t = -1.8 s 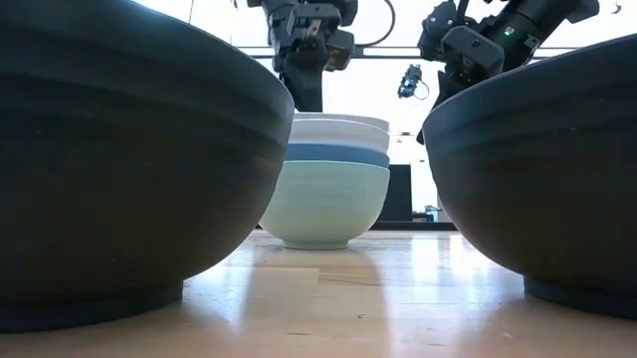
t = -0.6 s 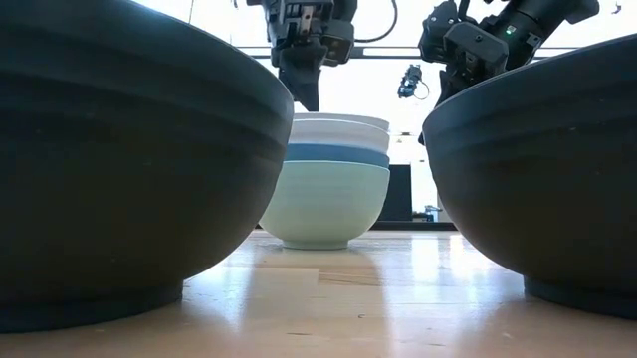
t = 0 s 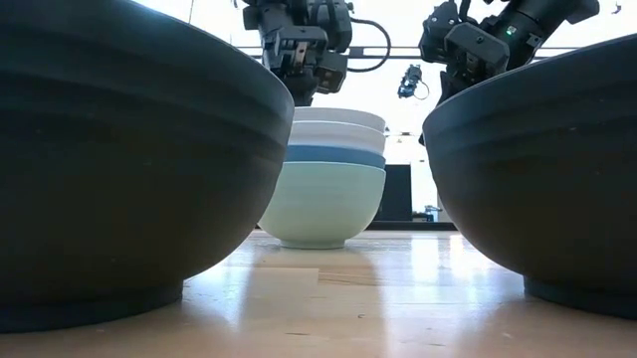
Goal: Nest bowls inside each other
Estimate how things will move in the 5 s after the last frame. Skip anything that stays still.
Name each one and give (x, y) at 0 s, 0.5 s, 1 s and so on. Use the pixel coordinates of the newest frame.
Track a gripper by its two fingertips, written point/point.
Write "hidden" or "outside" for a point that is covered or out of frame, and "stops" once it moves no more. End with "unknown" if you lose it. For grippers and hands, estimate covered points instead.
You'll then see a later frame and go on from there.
robot's left gripper: (303, 143)/(304, 143) (324, 107)/(324, 105) (264, 77)/(263, 74) (211, 7)/(209, 5) outside outside (52, 18)/(45, 12) outside outside outside outside
robot's right gripper: (422, 145)/(422, 146) (422, 145)/(422, 146) (437, 140)/(437, 141) (444, 58)/(444, 60) (488, 10)/(488, 13) (566, 10)/(565, 13) outside outside outside outside outside/(630, 214)

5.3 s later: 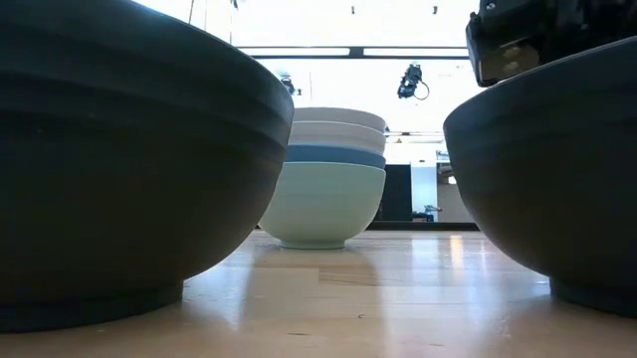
pale green bowl: (313, 205) (313, 205) (313, 205) (313, 205) (326, 205) (340, 205) (350, 205) (347, 204) (340, 203) stops
blue bowl: (313, 188) (313, 188) (313, 188) (313, 188) (326, 187) (340, 187) (351, 185) (348, 183) (341, 180) (339, 180) (336, 179)
pale pink bowl: (313, 166) (313, 166) (313, 166) (313, 166) (326, 165) (340, 165) (351, 162) (348, 159) (341, 155) (339, 155) (336, 154)
beige bowl: (313, 152) (313, 152) (313, 152) (313, 152) (326, 150) (340, 147) (351, 142) (348, 141) (341, 136) (339, 136) (336, 136)
black ribbed bowl: (635, 173) (535, 125) (435, 76) (335, 28) (341, 61) (348, 95) (353, 115) (348, 114) (341, 112) (338, 117) (334, 121)
robot's left gripper: outside outside outside outside outside outside outside (47, 5)/outside (44, 3)/outside (44, 3)/outside (52, 7)/outside
robot's right gripper: (601, 201)/(597, 204) (534, 193)/(534, 193) (428, 87)/(428, 88) (349, 60)/(350, 61) (346, 90)/(347, 90) (360, 149)/(361, 149) (370, 130)/(370, 130) (364, 136)/(364, 136) (357, 145)/(357, 146) (357, 144)/(360, 147) (347, 112)/(350, 117)

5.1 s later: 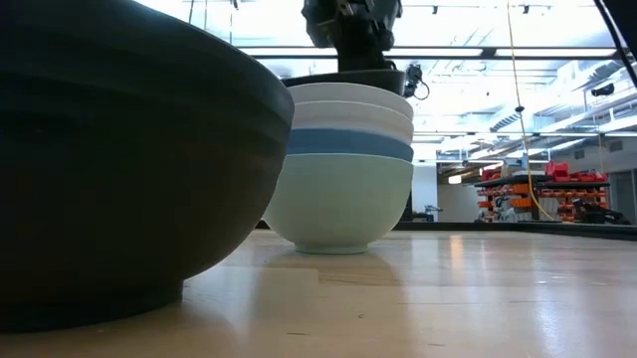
robot's left gripper: (60, 13)/(49, 2) (72, 22)/(61, 11) (78, 26)/(67, 15) (77, 26)/(65, 15) (78, 27)/(65, 14) (78, 28)/(64, 15) (77, 27)/(65, 16) (77, 27)/(66, 17) (78, 26)/(69, 18) (113, 41)/(104, 30) (131, 120)/(117, 108)
robot's right gripper: (344, 104)/(347, 108) (348, 100)/(351, 104) (347, 89)/(351, 95) (343, 93)/(349, 101) (343, 92)/(349, 100) (347, 50)/(352, 60) (355, 53)/(355, 54) (363, 97)/(363, 97) (359, 111)/(359, 111) (382, 90)/(384, 92) (409, 36)/(410, 39)

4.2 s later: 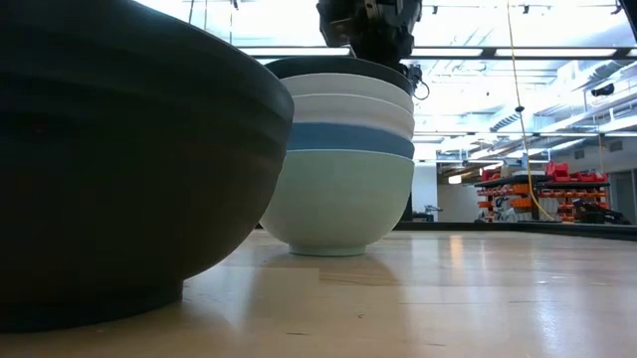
black ribbed bowl: (40, 157) (40, 157) (40, 157) (37, 155) (45, 156) (78, 122) (121, 63) (164, 5) (291, 3) (324, 47) (334, 87)
robot's left gripper: (82, 26)/(74, 19) (130, 57)/(121, 43) (145, 135)/(133, 125) (160, 139)/(150, 127) (162, 207)/(152, 204) (132, 194)/(130, 193) (111, 170)/(109, 170) (191, 60)/(191, 59) (294, 43)/(294, 42) (306, 88)/(306, 87) (308, 137)/(308, 136)
robot's right gripper: (359, 110)/(360, 111) (391, 65)/(392, 67) (413, 23)/(413, 27) (415, 23)/(416, 26) (415, 24)/(416, 27) (415, 24)/(416, 27) (415, 24)/(416, 27) (410, 28)/(411, 30) (408, 29)/(408, 32) (410, 23)/(411, 24) (409, 24)/(409, 25)

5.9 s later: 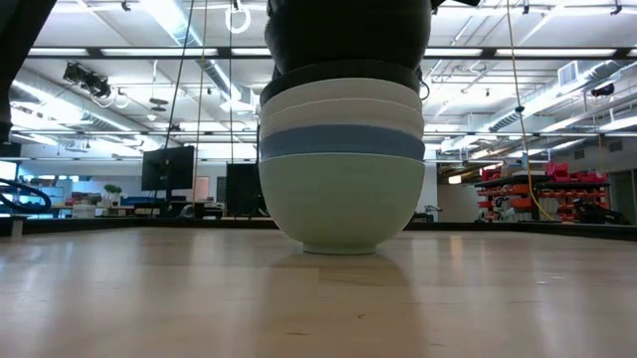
black ribbed bowl: (348, 42) (341, 54) (342, 69) (345, 91) (340, 81) (335, 88) (335, 95) stops
robot's left gripper: (331, 91)/(334, 84) (321, 93)/(326, 82) (320, 97)/(327, 86) (318, 84)/(325, 72) (316, 78)/(323, 66) (308, 77)/(317, 59) (308, 82)/(318, 64) (300, 69)/(304, 64) (299, 49)/(300, 48) (309, 27)/(309, 27) (305, 51)/(305, 51)
robot's right gripper: (408, 24)/(409, 26) (409, 24)/(409, 25) (408, 24)/(409, 25) (409, 27)/(410, 28) (415, 46)/(416, 47) (412, 44)/(413, 45) stops

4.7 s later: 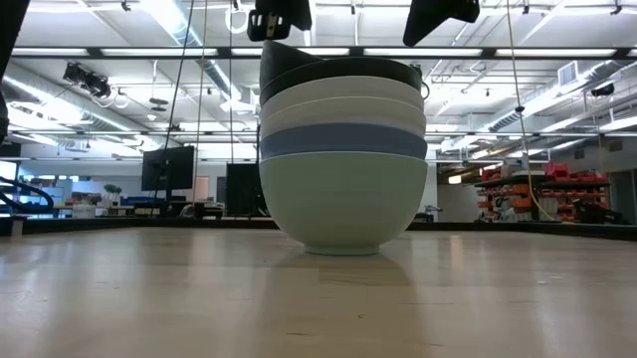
pale green bowl: (343, 203) (343, 203) (343, 203) (343, 203) (343, 203) (343, 203) (318, 196) (316, 199) stops
blue bowl: (343, 175) (343, 175) (343, 175) (343, 175) (343, 175) (343, 175) (316, 170) (315, 174) stops
pale pink bowl: (343, 150) (343, 150) (343, 150) (343, 150) (343, 150) (343, 150) (313, 146) (313, 150) stops
beige bowl: (342, 131) (342, 131) (342, 131) (342, 131) (342, 131) (342, 131) (310, 127) (312, 131) (314, 135) stops
black ribbed bowl: (341, 113) (341, 113) (340, 112) (340, 112) (340, 112) (340, 112) (307, 108) (309, 112) (312, 116) stops
black ribbed bowl: (335, 95) (336, 93) (337, 91) (337, 89) (337, 88) (337, 88) (304, 86) (307, 89) (310, 93) (310, 93) (314, 97)
robot's left gripper: (308, 31)/(308, 31) (298, 69)/(298, 69) (298, 94)/(298, 94) (292, 92)/(292, 92) (276, 78)/(276, 78) (284, 81)/(284, 81) (258, 133)/(258, 133) (298, 96)/(298, 95) (309, 20)/(310, 17) outside outside
robot's right gripper: (409, 46)/(409, 47) (409, 47)/(409, 47) (413, 55)/(413, 56) (412, 55)/(413, 55) (416, 49)/(416, 50) (417, 48)/(418, 49) (416, 46)/(417, 46) (413, 45)/(414, 46) outside (363, 57)/(363, 57) (364, 71)/(364, 71)

